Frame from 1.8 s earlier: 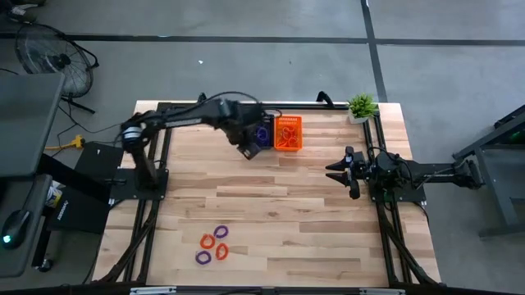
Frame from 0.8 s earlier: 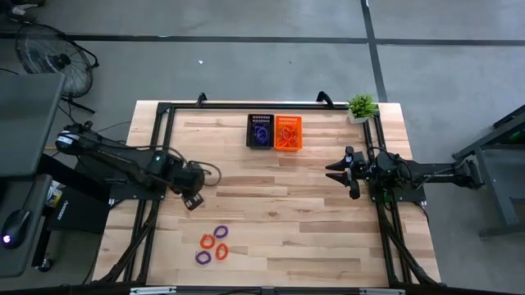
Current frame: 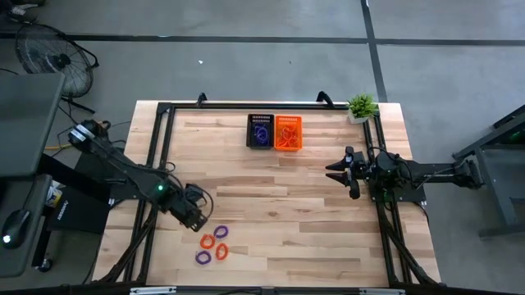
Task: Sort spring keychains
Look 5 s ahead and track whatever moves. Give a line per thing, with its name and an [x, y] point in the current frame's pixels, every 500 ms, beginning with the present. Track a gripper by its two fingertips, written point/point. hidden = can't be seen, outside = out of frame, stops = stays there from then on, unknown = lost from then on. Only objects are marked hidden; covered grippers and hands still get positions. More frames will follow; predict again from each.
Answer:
orange spring keychain: [208, 241] [208, 241] hidden hidden hidden [207, 244] hidden hidden [262, 148] [271, 143] [281, 136]
purple spring keychain: [221, 232] [221, 232] [221, 232] [221, 232] [221, 232] [221, 232] [231, 225] stops
robot's left gripper: [195, 213]/[198, 217] [202, 230]/[206, 234] [200, 235]/[205, 239] [201, 239]/[205, 243] [200, 240]/[204, 243] [203, 240]/[203, 241] [208, 218]/[208, 218] [225, 178]/[225, 179] [247, 151]/[248, 152] [278, 128]/[278, 129] [284, 124]/[285, 126]

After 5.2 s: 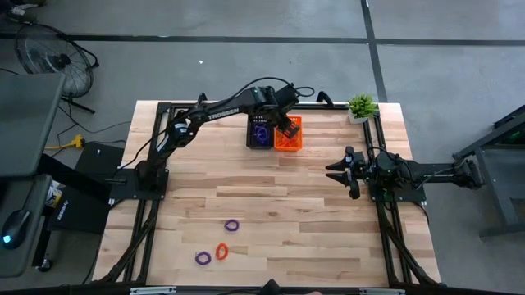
robot's left gripper: [282, 123]/[286, 126] [276, 129]/[280, 133] [262, 151]/[266, 156] [250, 184]/[253, 191] [242, 206]/[246, 212] [227, 215]/[230, 222] [228, 214]/[231, 220] [230, 214]/[233, 220] [231, 217]/[233, 224] [232, 220]/[232, 221] [239, 214]/[239, 215]

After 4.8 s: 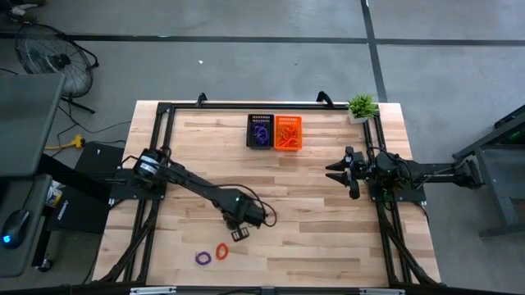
purple spring keychain: hidden hidden [254, 166] [260, 138] [261, 133] [262, 132] stops
robot's left gripper: [234, 218]/[235, 219] [242, 200]/[242, 201] [250, 161]/[251, 162] [254, 128]/[255, 128] [258, 123]/[259, 123] [255, 121]/[260, 123] [247, 124]/[253, 128] [228, 147]/[234, 153] [200, 186]/[206, 192] [195, 216]/[200, 222] [200, 242]/[202, 250]

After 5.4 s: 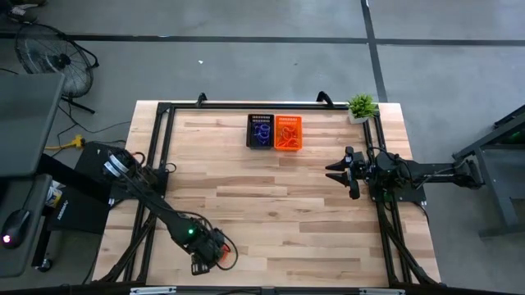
purple spring keychain: hidden hidden hidden hidden hidden [253, 155] [260, 132] [260, 137] [258, 141] stops
robot's left gripper: [204, 248]/[204, 257] [205, 247]/[205, 255] [206, 245]/[206, 247] [215, 239]/[215, 240] [237, 203]/[237, 203] [249, 145]/[249, 146] [256, 123]/[256, 123] [257, 124]/[260, 126] [253, 129]/[257, 133] [240, 160]/[240, 160] [226, 214]/[226, 214]

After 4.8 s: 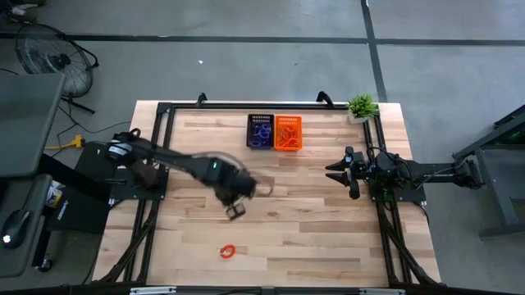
orange spring keychain: [227, 251] hidden hidden hidden hidden hidden hidden hidden [267, 165] [283, 133] [286, 134]
robot's left gripper: [232, 197]/[232, 197] [222, 227]/[222, 227] [222, 245]/[222, 246] [225, 242]/[228, 250] [226, 244]/[229, 252] [225, 242]/[226, 245] [230, 240]/[230, 240] [247, 204]/[247, 205] [265, 156]/[265, 157] [277, 123]/[277, 123] [283, 119]/[285, 121]

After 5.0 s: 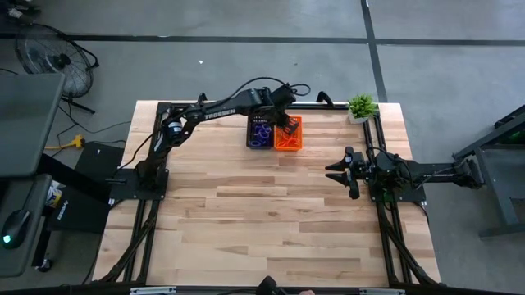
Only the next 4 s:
robot's left gripper: [283, 119]/[285, 121] [282, 118]/[287, 123] [281, 132]/[281, 132] [245, 158]/[245, 159] [215, 162]/[215, 162] [205, 169]/[205, 169] [207, 168]/[207, 168] stops

